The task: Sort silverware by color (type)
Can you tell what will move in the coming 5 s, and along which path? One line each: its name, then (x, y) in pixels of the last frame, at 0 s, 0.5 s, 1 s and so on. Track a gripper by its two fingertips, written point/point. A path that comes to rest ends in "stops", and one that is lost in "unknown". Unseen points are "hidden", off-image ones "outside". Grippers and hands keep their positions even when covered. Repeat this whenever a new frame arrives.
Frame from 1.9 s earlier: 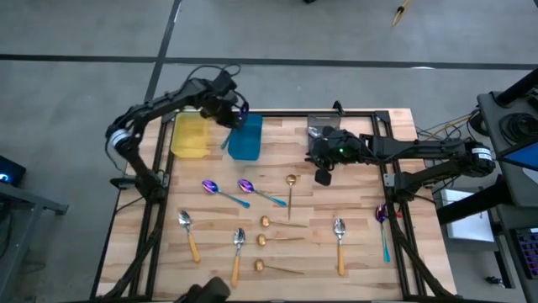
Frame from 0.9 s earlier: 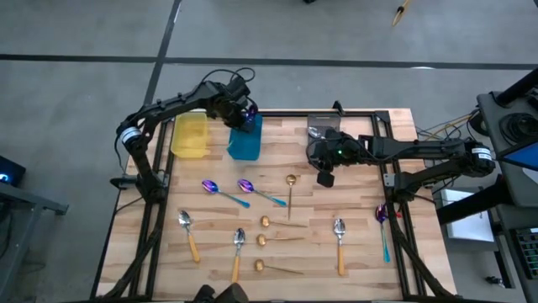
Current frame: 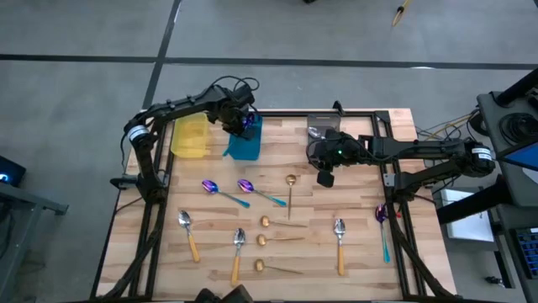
robot's left gripper: (238, 136)/(238, 136) (238, 140)/(238, 140) (238, 139)/(239, 140) (246, 141)/(247, 141) (253, 182)/(253, 183) (241, 197)/(241, 198) (239, 194)/(239, 196) (239, 189)/(239, 190) stops
robot's right gripper: (309, 162)/(310, 158) (309, 162)/(310, 158) (309, 162)/(310, 158) (309, 162)/(310, 158) (306, 160)/(307, 156) (302, 159)/(304, 157) (289, 167)/(291, 164) (284, 176)/(284, 173) (287, 178)/(286, 168) (289, 179)/(289, 168) (291, 183)/(291, 175)

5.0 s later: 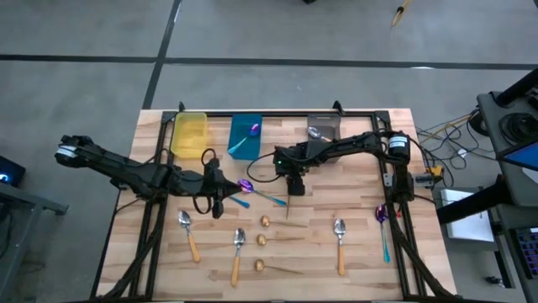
gold spoon: (289, 194) (288, 195) (283, 189) (281, 177) (280, 179) (278, 183) (277, 184) (271, 185) (262, 185) (255, 186) (247, 186)
robot's left gripper: (242, 187)/(242, 188) (242, 184)/(242, 185) (241, 177)/(242, 178) (243, 174)/(243, 175) (261, 171)/(265, 177) (277, 177)/(281, 184) (280, 181)/(280, 181) (277, 180)/(277, 180) (254, 182)/(254, 182) (246, 183)/(246, 183) (250, 184)/(250, 184)
robot's right gripper: (291, 183)/(291, 175) (289, 177)/(289, 176) (286, 169)/(286, 169) (285, 166)/(285, 165) (285, 168)/(285, 168) (284, 170)/(284, 169) (284, 169)/(284, 169) (283, 170)/(283, 165) (289, 161)/(290, 154) (287, 167)/(288, 160) (271, 177)/(272, 170)

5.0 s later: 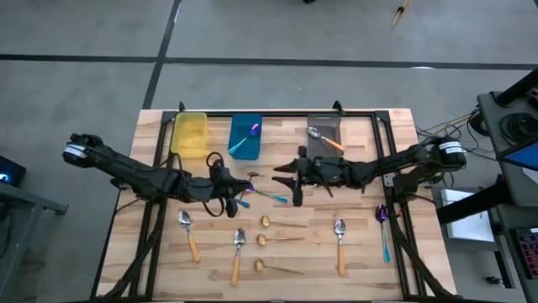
gold spoon: (247, 186) (248, 186) (247, 186) (247, 183) (251, 169) (251, 169) (250, 168) (242, 162) (209, 139) (192, 132) (188, 129)
robot's left gripper: (250, 184)/(250, 184) (251, 184)/(251, 184) (251, 184)/(251, 184) (249, 177)/(251, 182) (249, 162)/(254, 170) (256, 164)/(259, 167) (258, 165)/(258, 165) (245, 157)/(245, 157) (211, 138)/(211, 138) (198, 137)/(198, 137) (187, 128)/(187, 128)
robot's right gripper: (271, 177)/(272, 170) (253, 180)/(254, 173) (249, 175)/(249, 174) (250, 168)/(251, 168) (257, 154)/(258, 154) (258, 154)/(258, 153) (259, 153)/(261, 151) (264, 151)/(270, 143) (301, 147)/(306, 139) (314, 149)/(317, 143) (317, 141)/(319, 138)

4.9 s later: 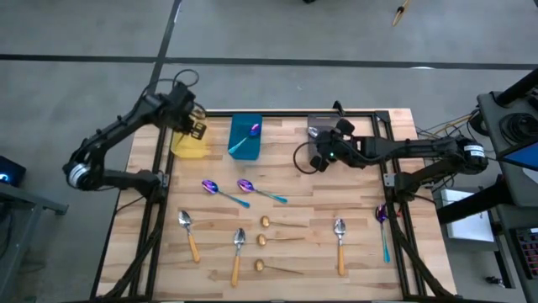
robot's left gripper: (188, 128)/(188, 128) (190, 132)/(190, 132) (189, 132)/(189, 132) (189, 133)/(190, 133) (190, 134)/(190, 134) (187, 132)/(190, 133) (229, 131)/(231, 133) (238, 176)/(238, 181) (239, 176)/(239, 180) (241, 175)/(241, 179) (240, 166)/(241, 171)
robot's right gripper: (317, 140)/(320, 137) (316, 141)/(318, 138) (316, 141)/(318, 138) (316, 142)/(318, 139) (315, 144)/(317, 141) (313, 145)/(315, 142) (305, 175)/(307, 173) (313, 218)/(315, 217) (354, 231)/(358, 230) (320, 208)/(322, 206) (283, 197)/(284, 194)

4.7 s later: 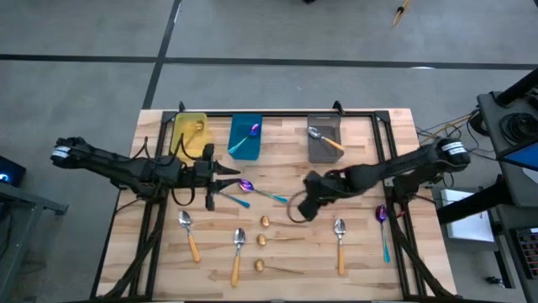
iridescent spoon: (261, 192) (261, 192) (261, 192) (261, 191) (263, 190) (266, 177) (265, 165) (261, 169) (260, 169) (255, 170) (254, 174)
robot's left gripper: (241, 172)/(241, 177) (240, 166)/(241, 171) (240, 165)/(240, 169) (239, 164)/(240, 169) (239, 164)/(240, 168) (239, 165)/(240, 169) (248, 162)/(251, 170) (256, 156)/(262, 165) (258, 156)/(259, 157) (255, 162)/(255, 162) (254, 179)/(254, 179)
robot's right gripper: (303, 202)/(305, 200) (269, 197)/(270, 194) (256, 190)/(258, 182) (258, 193)/(260, 186) (259, 189)/(259, 188) (264, 172)/(264, 171) (263, 160)/(263, 160) (260, 164)/(260, 164) (260, 164)/(260, 164) (258, 173)/(261, 165) (254, 193)/(254, 183)

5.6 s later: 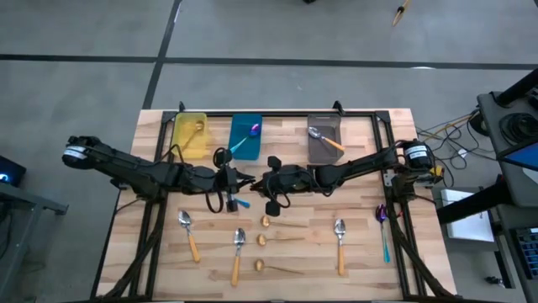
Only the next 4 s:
iridescent spoon: (255, 179) (257, 174) (259, 169) (261, 167) (262, 164) (263, 163) (262, 162) (261, 162) (258, 160)
robot's left gripper: (255, 179)/(255, 179) (255, 177)/(256, 180) (246, 164)/(247, 169) (248, 168)/(250, 173) (256, 160)/(261, 168) (261, 158)/(264, 163) (263, 161)/(263, 161) (264, 162)/(264, 162) (259, 161)/(259, 161)
robot's right gripper: (250, 187)/(250, 186) (251, 186)/(251, 186) (254, 170)/(254, 170) (257, 160)/(257, 160) (258, 158)/(258, 158) (259, 156)/(259, 156) stops

